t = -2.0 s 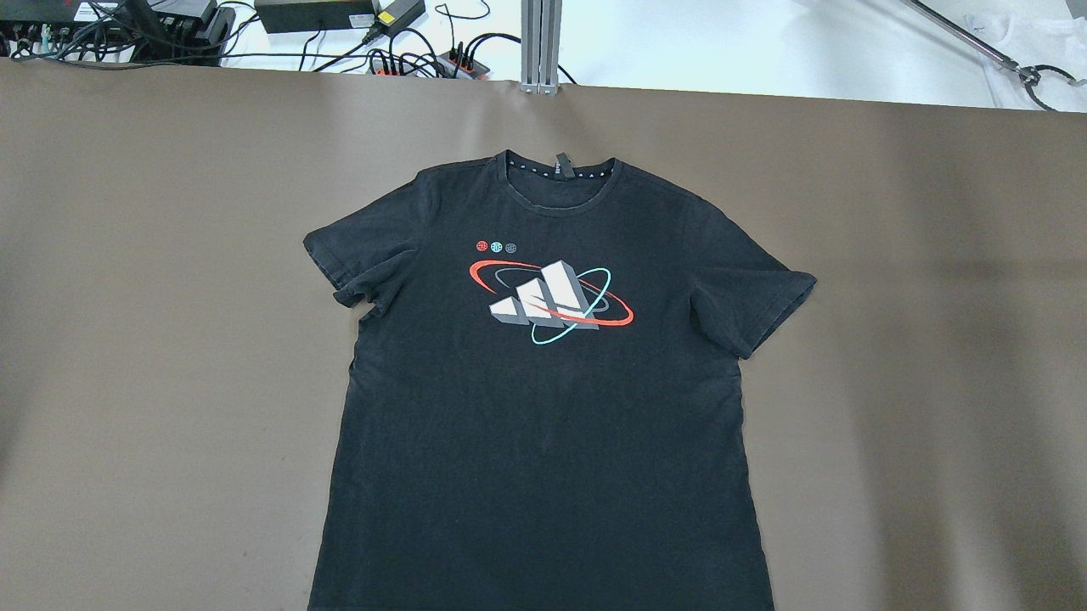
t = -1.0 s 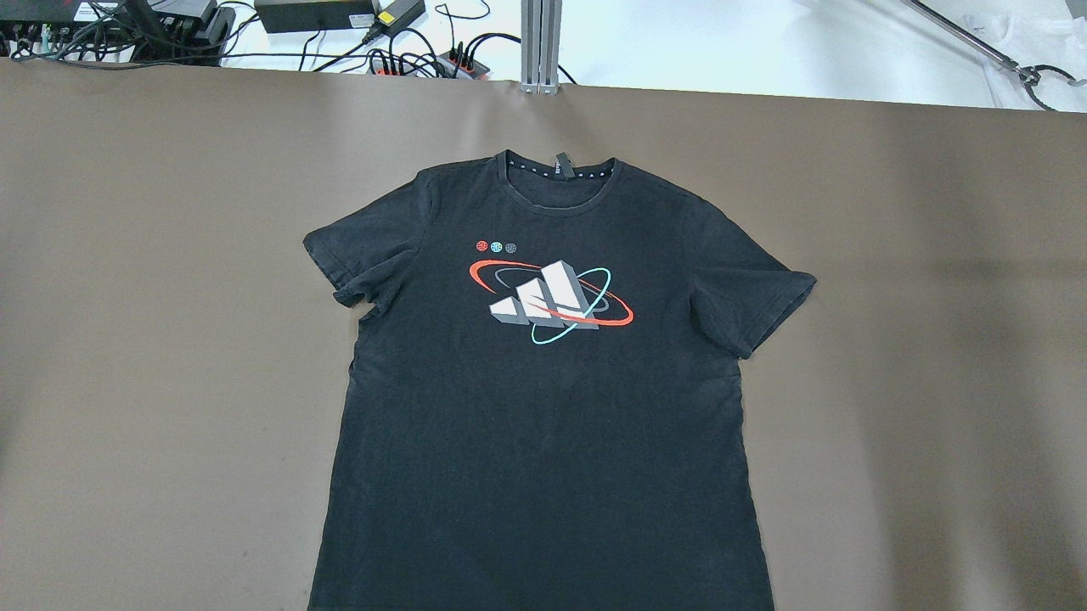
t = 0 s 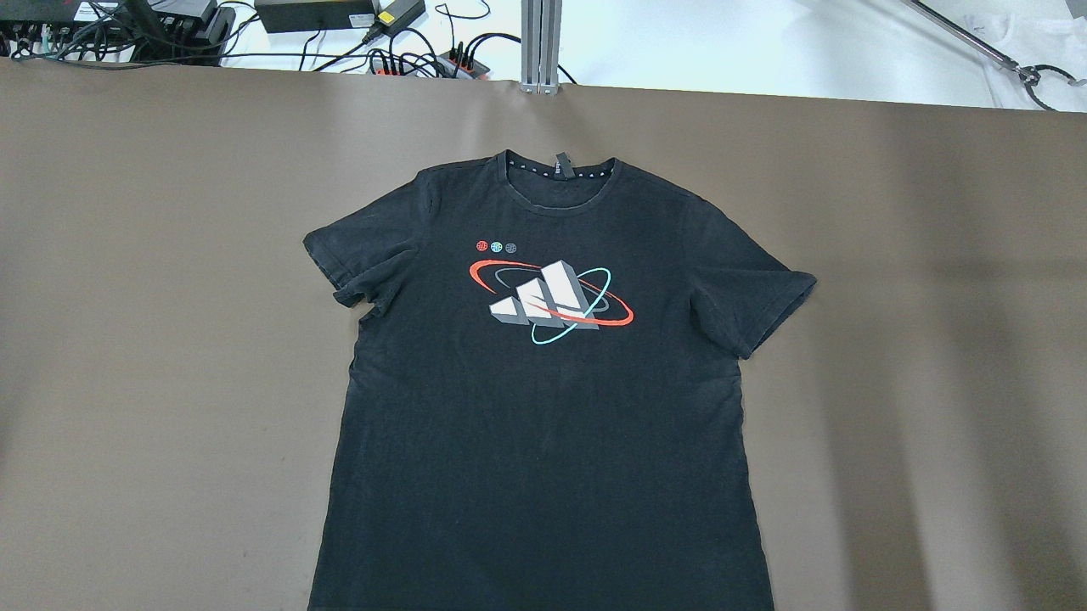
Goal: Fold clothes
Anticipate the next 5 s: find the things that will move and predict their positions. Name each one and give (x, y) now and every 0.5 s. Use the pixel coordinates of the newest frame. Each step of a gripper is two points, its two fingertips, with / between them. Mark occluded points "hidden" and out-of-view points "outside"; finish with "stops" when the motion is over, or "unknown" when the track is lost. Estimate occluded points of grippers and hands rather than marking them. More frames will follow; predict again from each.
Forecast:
robot's right gripper: outside (970, 231)/(1028, 221) (809, 258)/(858, 262) (779, 273)/(820, 277) (786, 281)/(820, 283) (801, 279)/(804, 279) (791, 259)/(792, 259) (721, 254)/(722, 253) (681, 256)/(683, 256) (667, 246)/(669, 245) (650, 246)/(693, 242)

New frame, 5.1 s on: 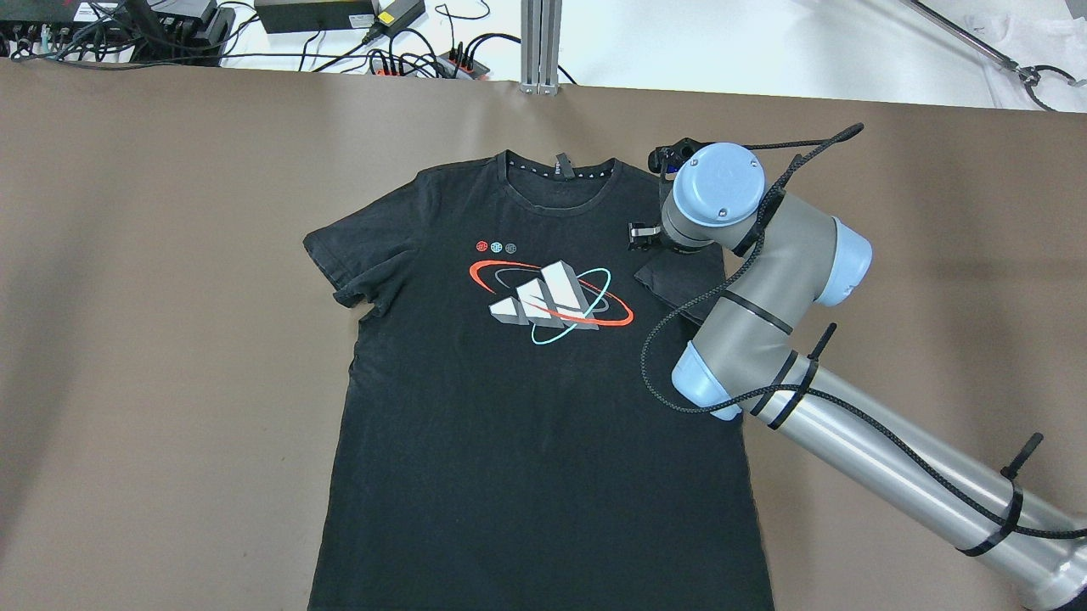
robot's left gripper: outside (77, 191)/(134, 207) (238, 232)/(279, 237) (287, 242)/(312, 245) (299, 242)/(320, 244) (305, 240)/(323, 242) (315, 236)/(330, 237) (347, 222)/(347, 222) (406, 211)/(406, 211) (457, 216)/(458, 216) (465, 219)/(473, 218)

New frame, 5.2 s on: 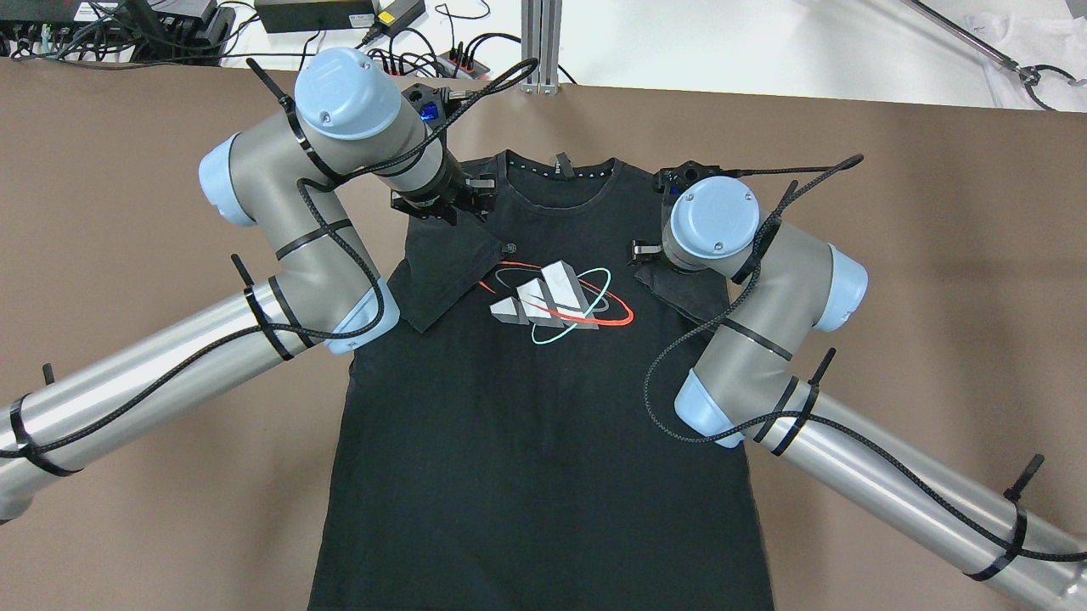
robot's left gripper: (460, 218)/(483, 215) (386, 307)/(446, 295) (346, 373)/(407, 355) (346, 377)/(406, 358) (346, 376)/(407, 355) (346, 375)/(406, 354) (346, 375)/(406, 354) (346, 374)/(406, 353) (299, 433)/(360, 409) (294, 474)/(356, 450) (299, 473)/(361, 449)
robot's right gripper: (649, 260)/(705, 257) (624, 325)/(683, 336) (654, 469)/(714, 497) (705, 593)/outside outside outside outside outside outside outside outside

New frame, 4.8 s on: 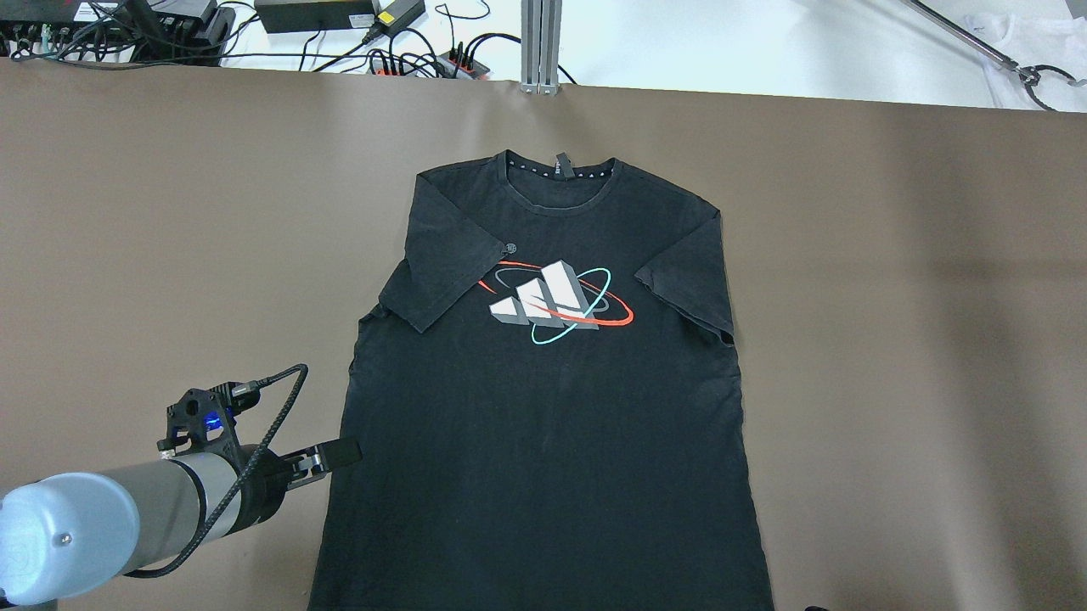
robot's left gripper: (298, 474)/(360, 449) (299, 473)/(361, 448) (297, 474)/(360, 449) (296, 479)/(358, 452) (264, 540)/(325, 512) (279, 605)/(327, 586) outside/(337, 602) outside outside outside (308, 585)/(309, 584)

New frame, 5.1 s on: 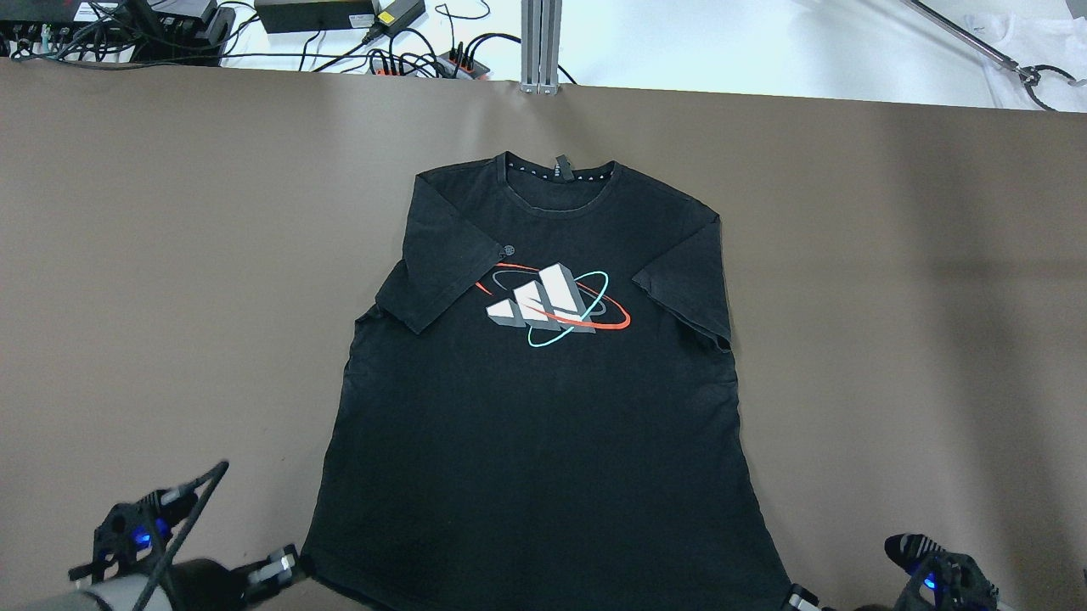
black T-shirt with logo: (543, 399) (549, 356) (548, 310) (557, 286) (553, 279) (551, 271) (547, 269) stops
robot's left gripper: (311, 569)/(313, 568) (345, 376)/(347, 374) (341, 250)/(342, 249) (347, 195)/(348, 194) (370, 164)/(371, 163) (381, 153)/(382, 152) (381, 151)/(382, 150) (366, 158)/(376, 148) (356, 165)/(384, 137) stops
robot's right gripper: outside (764, 470)/(765, 471) (780, 298)/(780, 299) (791, 210)/(792, 210) (771, 188)/(771, 188) (752, 181)/(753, 181) (742, 189)/(742, 190) (725, 176)/(738, 185) (712, 184)/(743, 212) (731, 303)/(764, 331) (717, 354)/(748, 379)

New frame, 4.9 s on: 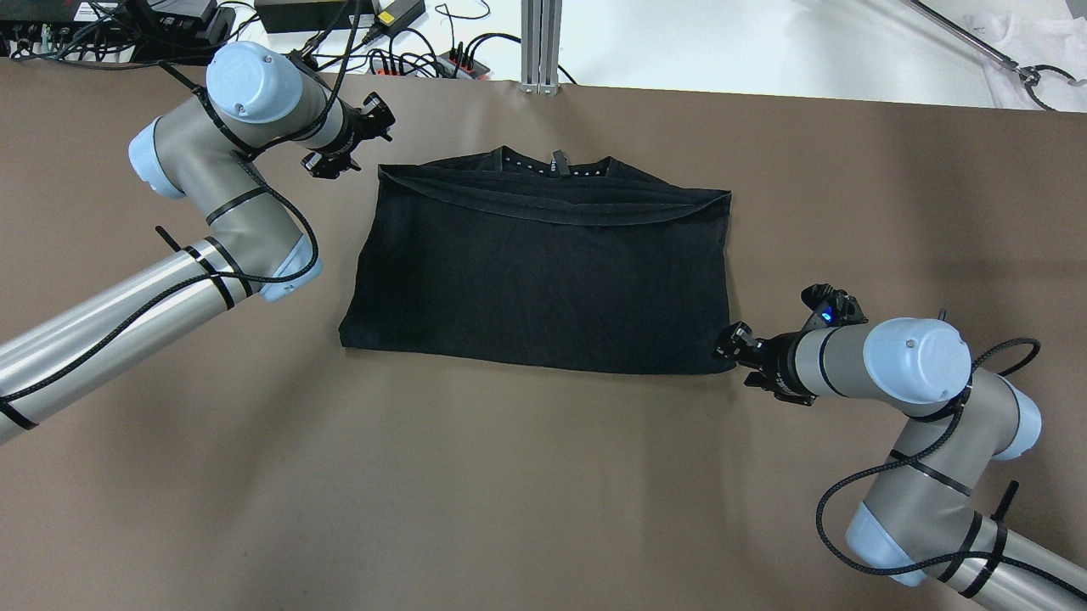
black T-shirt with logo: (543, 266) (543, 266) (545, 270) (565, 317) (575, 371) (578, 430) (579, 448) stops
robot's left gripper: (359, 165)/(387, 138) (358, 163)/(386, 136) (355, 166)/(383, 138) (357, 164)/(385, 137) (364, 161)/(392, 133) (378, 159)/(407, 131) (382, 235)/(415, 206) (357, 339)/(391, 311) (366, 363)/(398, 337) (371, 361)/(394, 342) (378, 352)/(381, 350)
robot's right gripper: (717, 353)/(748, 378) (717, 354)/(744, 378) (725, 364)/(726, 365) (735, 424)/(737, 425) (703, 565)/(704, 567) (675, 605)/outside (664, 537)/(720, 593) (684, 470)/(733, 522) stops

